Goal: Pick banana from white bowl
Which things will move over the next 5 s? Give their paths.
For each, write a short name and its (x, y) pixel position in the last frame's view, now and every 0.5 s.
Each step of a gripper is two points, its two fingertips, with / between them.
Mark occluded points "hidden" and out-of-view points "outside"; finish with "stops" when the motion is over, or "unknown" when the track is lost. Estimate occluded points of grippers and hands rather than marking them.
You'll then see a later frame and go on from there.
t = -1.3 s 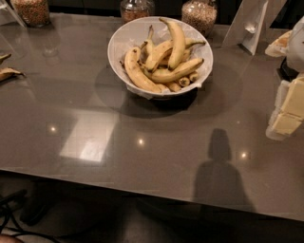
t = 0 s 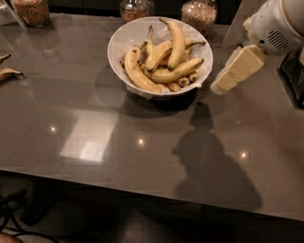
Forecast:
beige robot gripper: (219, 93)/(213, 87) (218, 91)/(211, 86) (202, 88)/(196, 83) (184, 73)/(179, 68) (177, 58)/(174, 52) (176, 46)/(174, 39) (172, 45)/(175, 38) (169, 44)/(179, 39) (167, 42)/(183, 41) (169, 42)/(182, 40) (170, 41)/(181, 38)

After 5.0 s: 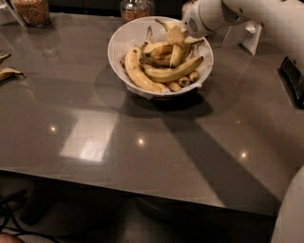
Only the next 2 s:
long curved yellow banana: (176, 41) (174, 41) (173, 41) (176, 44) (183, 46)
beige robot gripper: (170, 41)/(181, 38) (167, 38)/(178, 35) (164, 35)/(175, 31) (167, 37)/(178, 32) (176, 38)/(186, 32)

